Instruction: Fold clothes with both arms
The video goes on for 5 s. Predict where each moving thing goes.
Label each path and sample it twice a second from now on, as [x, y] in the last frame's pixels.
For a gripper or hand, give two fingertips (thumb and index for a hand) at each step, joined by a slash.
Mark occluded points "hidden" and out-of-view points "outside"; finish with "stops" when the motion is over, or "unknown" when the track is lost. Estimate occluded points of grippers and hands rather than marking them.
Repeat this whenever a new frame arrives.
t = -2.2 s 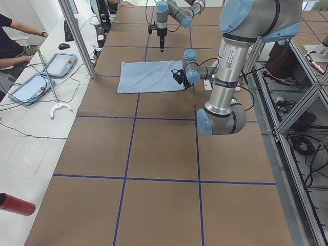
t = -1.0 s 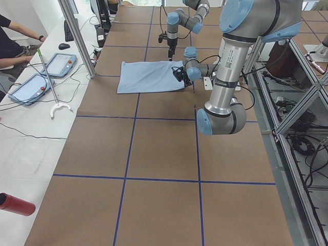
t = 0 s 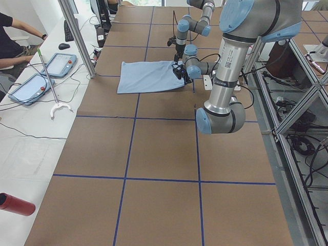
light blue cloth: [151, 77] [151, 77] [151, 77] [151, 77] [151, 77] [152, 77] [152, 77] [153, 76] [158, 77] [164, 78] [162, 79]
robot's left gripper: [185, 84]/[185, 84] [185, 83]/[185, 83] [185, 84]/[185, 83] [185, 84]/[185, 83] [185, 83]/[185, 83] [185, 83]/[185, 83] [185, 83]/[185, 83] [186, 83]/[185, 82] [193, 78]/[193, 78] [199, 76]/[199, 75] [187, 76]/[187, 76]
robot's right gripper: [177, 65]/[181, 59] [179, 66]/[183, 60] [180, 67]/[184, 61] [180, 67]/[184, 61] [181, 67]/[184, 62] [182, 67]/[183, 64] [182, 65]/[182, 65] [180, 64]/[180, 64] [185, 61]/[185, 61] [192, 60]/[192, 59] [181, 58]/[181, 58]

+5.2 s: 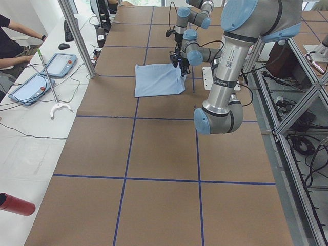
light blue cloth: [161, 79] [157, 80] [154, 80] [153, 80] [151, 80] stops
robot's left gripper: [181, 76]/[181, 76] [164, 79]/[164, 78] [157, 82]/[157, 81] [142, 85]/[142, 85] [132, 90]/[128, 83] [131, 94]/[129, 83] [123, 109]/[124, 97] [117, 141]/[123, 128] [125, 165]/[134, 150] [131, 173]/[139, 158] [147, 175]/[153, 158]
robot's right gripper: [176, 59]/[176, 58] [160, 63]/[160, 63] [151, 63]/[151, 63] [140, 65]/[140, 64] [129, 61]/[134, 58] [126, 52]/[132, 48] [132, 36]/[135, 31] [144, 18]/[144, 13] [155, 9]/[155, 5] [161, 7]/[162, 3] [164, 7]/[165, 4]

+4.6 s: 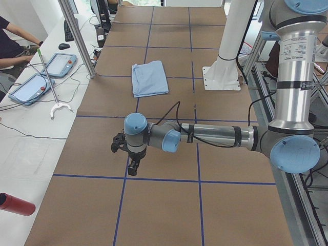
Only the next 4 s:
human hand on the left: [31, 56]/[34, 56] [32, 55]/[34, 55] [32, 54]/[35, 54] [31, 49]/[34, 50] [28, 41]/[32, 43] [25, 33]/[29, 36] [24, 29]/[28, 33] stops
robot's left gripper: [135, 173]/[142, 158] [147, 177]/[154, 160] [148, 180]/[155, 162] [148, 178]/[155, 161] [150, 178]/[155, 160] [152, 178]/[153, 159] [151, 176]/[152, 158] stops

